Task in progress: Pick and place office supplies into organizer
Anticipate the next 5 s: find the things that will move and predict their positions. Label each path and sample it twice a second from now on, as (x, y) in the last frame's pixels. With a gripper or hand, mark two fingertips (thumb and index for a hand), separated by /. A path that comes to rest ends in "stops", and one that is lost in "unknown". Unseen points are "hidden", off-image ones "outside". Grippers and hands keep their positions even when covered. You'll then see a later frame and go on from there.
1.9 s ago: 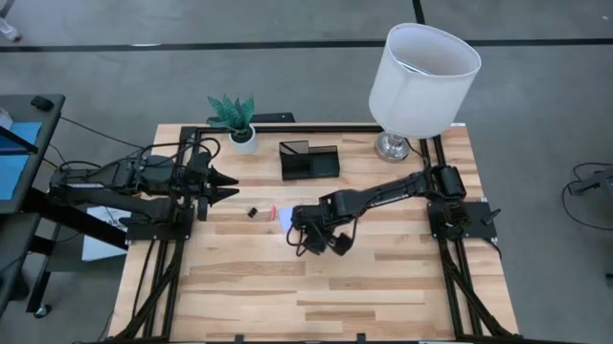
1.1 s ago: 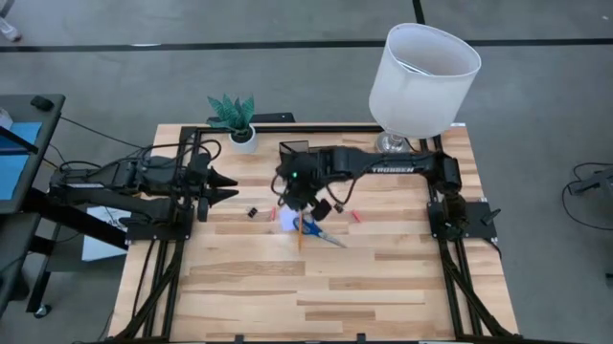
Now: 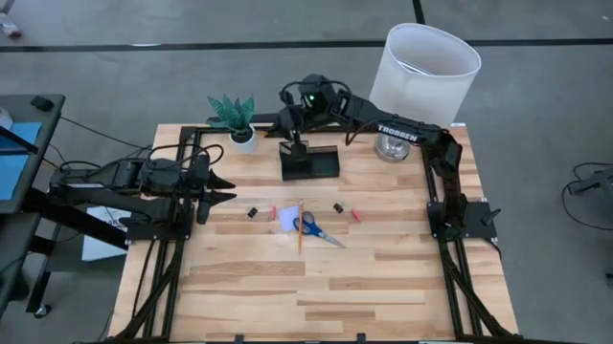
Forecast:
orange pencil: (279, 137) (279, 138) (280, 140) (282, 140) (282, 140) (282, 141) (285, 148) stops
robot's right gripper: (265, 136)/(264, 135) (267, 134)/(267, 133) (272, 138)/(272, 137) (274, 136)/(274, 135) (271, 138)/(271, 137) (276, 138)/(276, 136) (275, 139)/(275, 136) (276, 140)/(276, 138) (316, 183)/(315, 180) (337, 209)/(335, 206) (342, 198)/(341, 195)

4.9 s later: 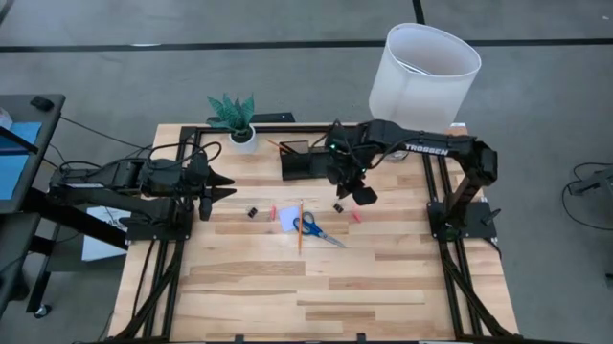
human hand: outside (221, 336)/(207, 310) (221, 340)/(210, 305) (221, 342)/(212, 331) outside outside outside outside outside outside outside
robot's right gripper: (340, 199)/(338, 197) (364, 206)/(363, 204) (340, 205)/(340, 204) (318, 201)/(318, 199) (310, 228)/(311, 224) (304, 234)/(309, 231) (307, 241)/(313, 238) (297, 252)/(304, 250) (294, 255)/(301, 253) (292, 246)/(300, 245) (286, 251)/(293, 249)

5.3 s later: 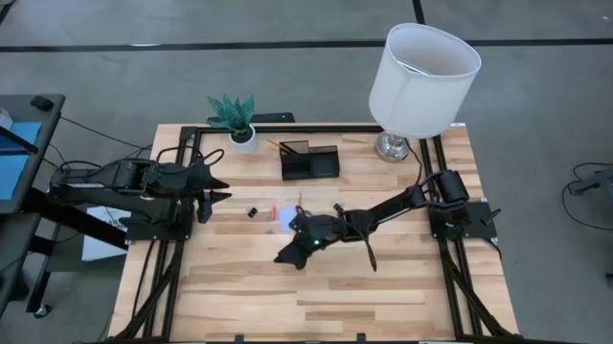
robot's right gripper: (275, 262)/(278, 256) (297, 241)/(300, 231) (295, 229)/(305, 223) (293, 241)/(304, 237) (291, 240)/(303, 237) (294, 239)/(305, 236) (294, 241)/(305, 239) (290, 247)/(301, 245) (289, 243)/(299, 241) (293, 241)/(297, 240) (297, 243)/(297, 242)

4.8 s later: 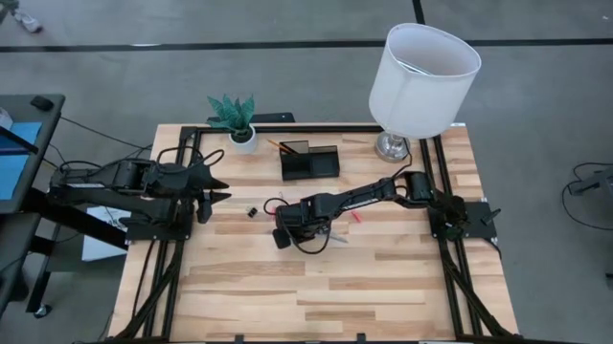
orange pencil: (292, 216) (291, 216) (301, 199) (310, 182) (310, 170) (314, 171) (316, 164) (313, 156) (307, 148) (303, 138) (306, 124)
robot's right gripper: (296, 241)/(297, 241) (296, 241)/(297, 241) (306, 233)/(306, 232) (315, 209)/(315, 209) (316, 196)/(317, 196) (320, 195)/(320, 195) (320, 182)/(321, 182) (320, 176)/(321, 176) (316, 178)/(316, 178) (316, 168)/(317, 168) (325, 154)/(325, 154)

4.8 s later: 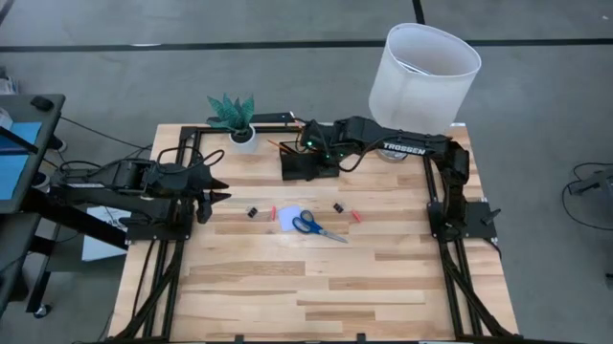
orange pencil: (303, 131) (310, 114) (314, 107) (303, 127) (300, 147) (300, 153) (301, 154) (302, 152) stops
robot's right gripper: (320, 164)/(320, 164) (328, 137)/(328, 137) (344, 131)/(344, 131) (332, 144)/(332, 144) (330, 160)/(330, 160) (334, 181)/(334, 181) (333, 180)/(333, 180) (328, 182)/(328, 182) (326, 177)/(326, 177) (318, 172)/(319, 172) (310, 167)/(314, 168)

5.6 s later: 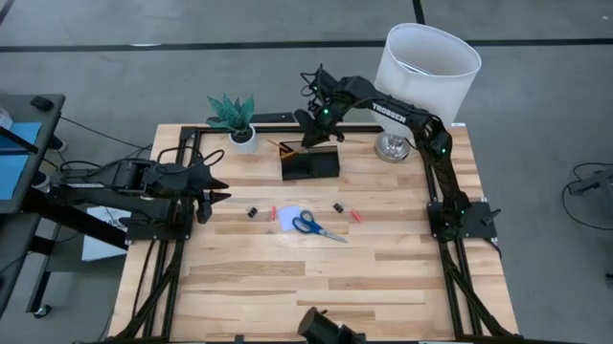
robot's right gripper: (302, 147)/(305, 149) (290, 140)/(292, 141) (304, 152)/(307, 149) (311, 195)/(314, 191) (303, 227)/(307, 223) (315, 213)/(318, 210) (323, 208)/(325, 206) (313, 231)/(313, 231) (277, 255)/(277, 255) (292, 235)/(292, 235) (304, 230)/(304, 230)

